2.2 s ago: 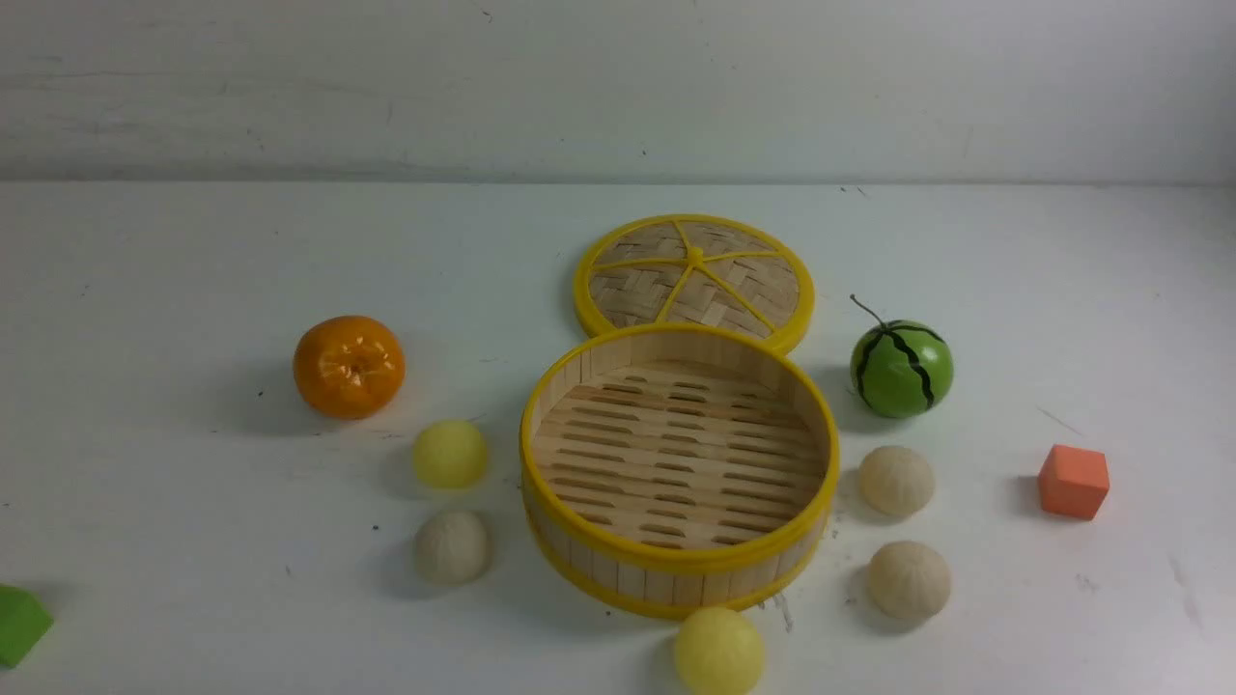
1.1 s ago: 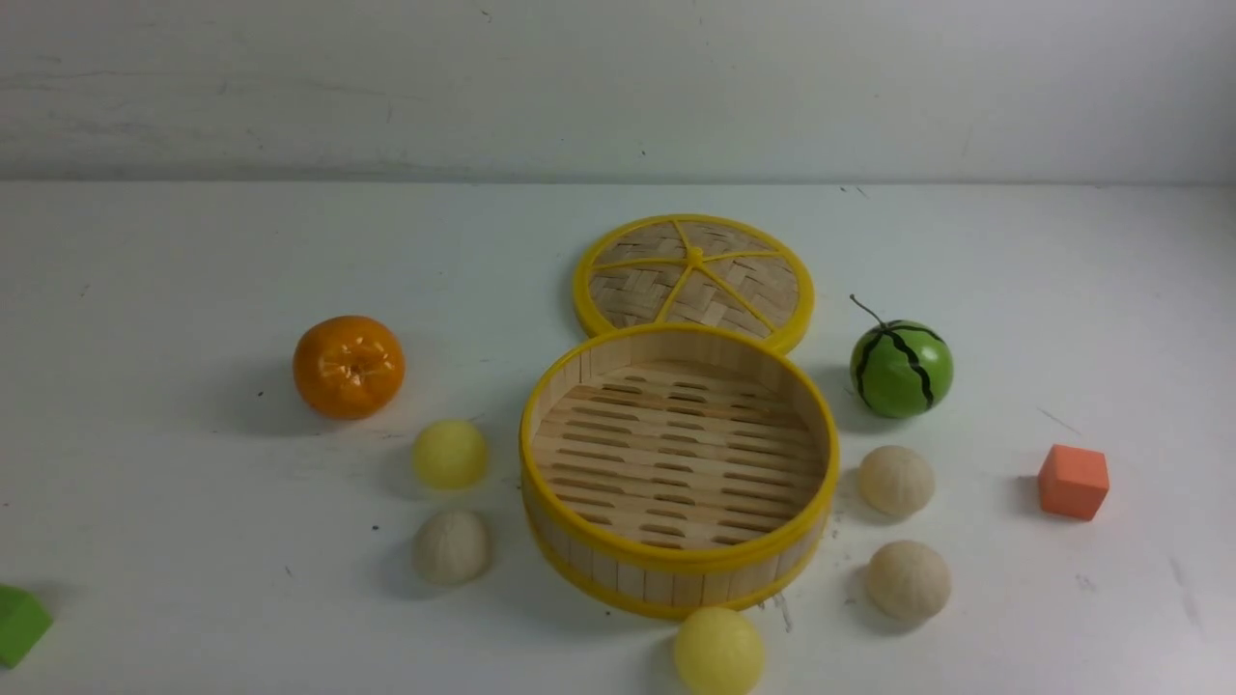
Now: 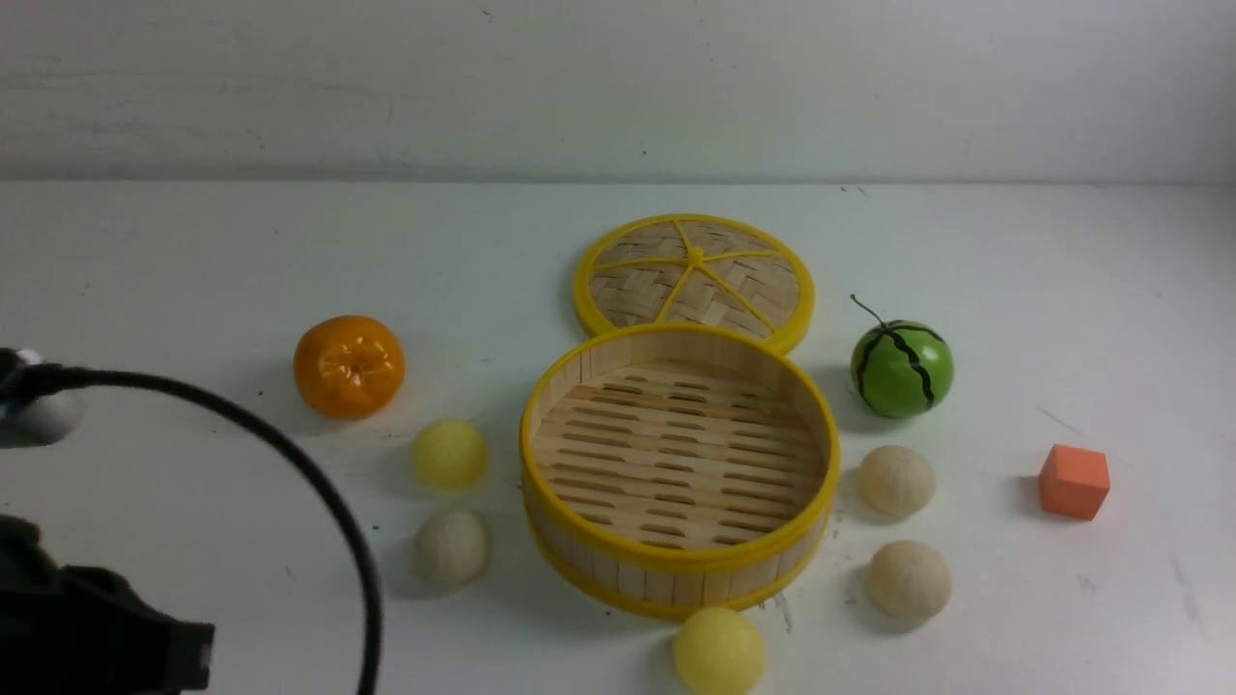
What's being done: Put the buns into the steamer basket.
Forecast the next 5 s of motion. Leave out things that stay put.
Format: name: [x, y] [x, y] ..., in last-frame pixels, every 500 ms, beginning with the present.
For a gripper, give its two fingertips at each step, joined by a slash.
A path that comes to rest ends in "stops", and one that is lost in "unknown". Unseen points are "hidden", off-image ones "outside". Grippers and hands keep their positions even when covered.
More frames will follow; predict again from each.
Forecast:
white bun: [452, 546] [452, 546] [452, 546] [454, 545] [457, 543] [464, 535] [513, 489] [561, 442] [601, 405] stops
robot's left gripper: [180, 645]/[180, 645] [419, 543]/[419, 543] [484, 527]/[487, 527] [446, 516]/[488, 521] [456, 517]/[497, 523] [469, 526]/[470, 526] [561, 345]/[562, 345] [624, 376]/[628, 377] [570, 331]/[622, 345] [479, 433]/[479, 433] [453, 418]/[487, 425]

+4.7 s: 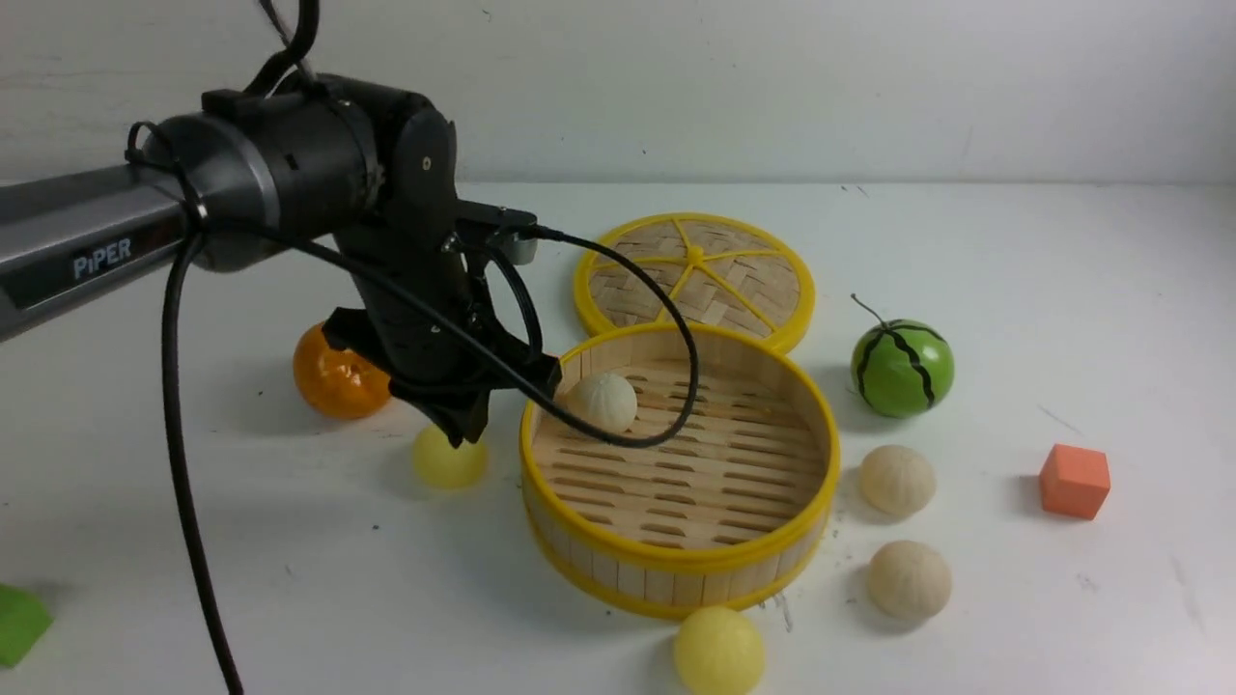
yellow bun: [450, 454] [450, 454] [453, 456] [452, 458] [469, 418] [506, 415] [554, 445] [603, 475] [612, 481] stops
robot's left gripper: [486, 423]/[495, 425] [455, 403]/[490, 411] [451, 422]/[486, 428] [461, 432]/[485, 437] [460, 399]/[460, 399] [636, 435]/[636, 435] [626, 442]/[657, 450] [607, 338]/[607, 338] [754, 678]/[763, 682] [740, 605]/[788, 627] [732, 622]/[778, 644]

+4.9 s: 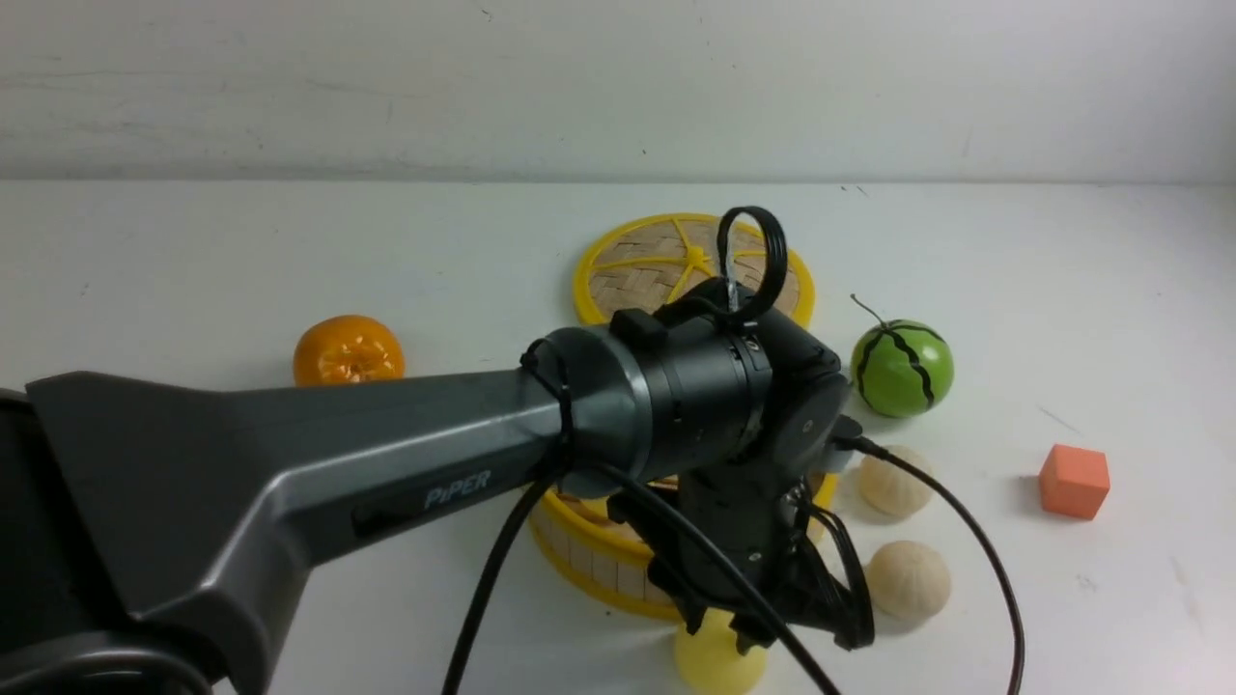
yellow bun: [718, 653] [718, 658] [736, 593] [712, 540] [693, 497] stops
robot's left gripper: [735, 616]/[782, 638] [747, 636]/[767, 646] [766, 572]/[766, 572] [725, 453]/[726, 453] [699, 439]/[755, 456] [588, 372]/[588, 372] [308, 610]/[308, 610] [273, 681]/[273, 681] stops
robot's right gripper: outside outside outside outside outside outside outside outside [1222, 613]/outside [939, 592]/[978, 586] [880, 541]/[917, 536]

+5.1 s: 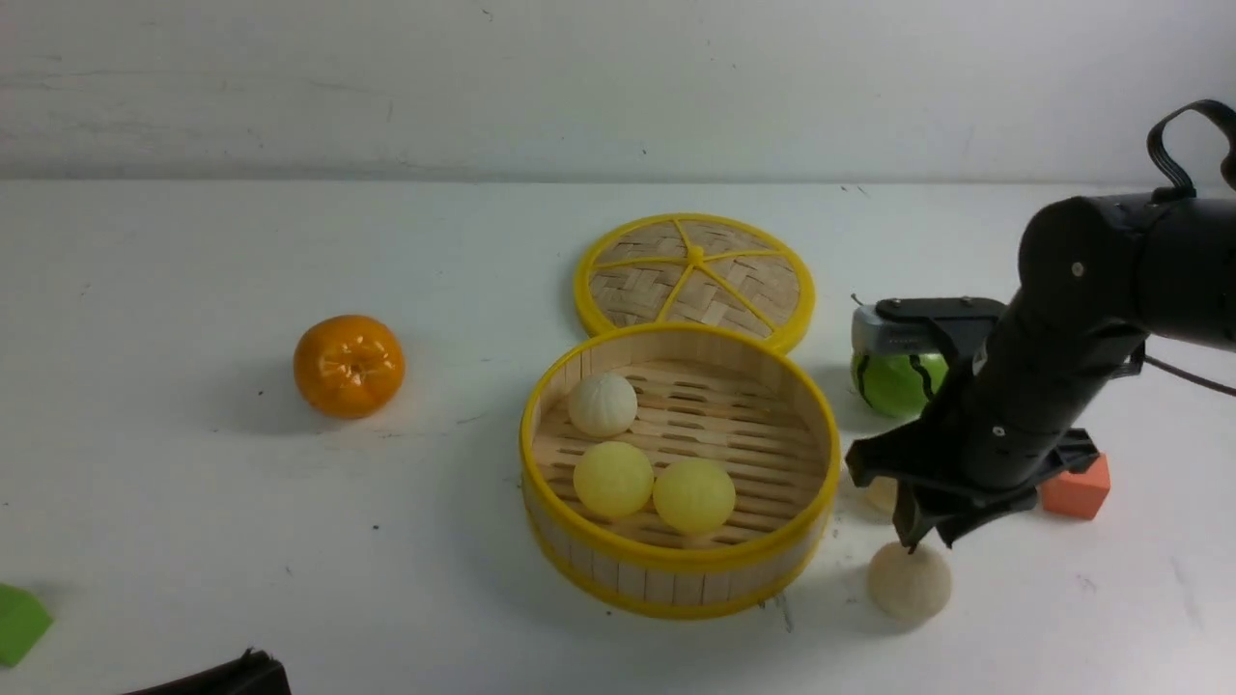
white bun: [908, 581] [909, 584] [909, 586] [818, 453] [723, 395] [682, 393] stops
white bun: [896, 481] [896, 481] [896, 481] [896, 481] [896, 481] [896, 481] [896, 481] [896, 481] [895, 478] [864, 472] [815, 464]
robot's right gripper: [893, 535]/[930, 532] [885, 556]/[922, 553] [895, 563]/[910, 561] [861, 437]/[865, 436] [699, 358]/[703, 358] [675, 389]/[723, 389] [918, 381]/[939, 378] [886, 457]/[935, 455] [881, 465]/[910, 464] [900, 435]/[903, 434] [757, 406]/[767, 405]

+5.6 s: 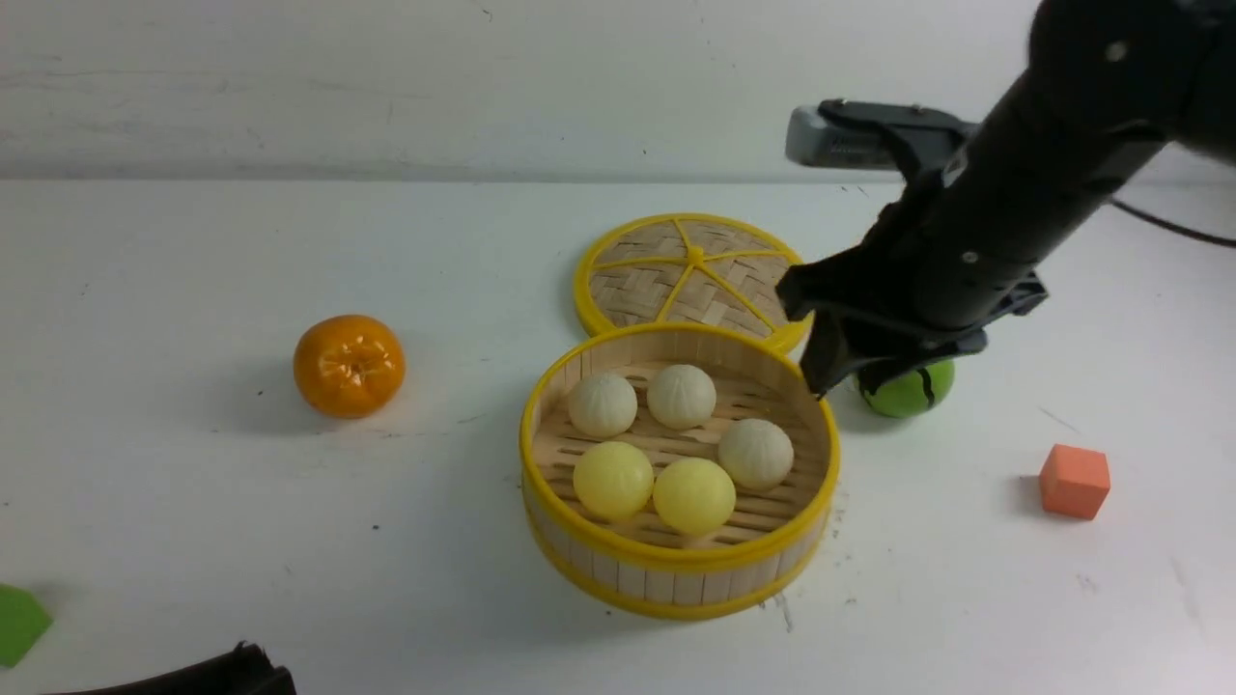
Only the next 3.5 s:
robot's left gripper: [263, 672]/[283, 690] [262, 671]/[284, 691] [261, 671]/[285, 692] [260, 669]/[286, 693] [260, 669]/[289, 693] [259, 668]/outside [229, 628]/[263, 654] outside
robot's right gripper: [792, 378]/[844, 375] [1162, 512]/[1162, 512] outside outside outside outside stops

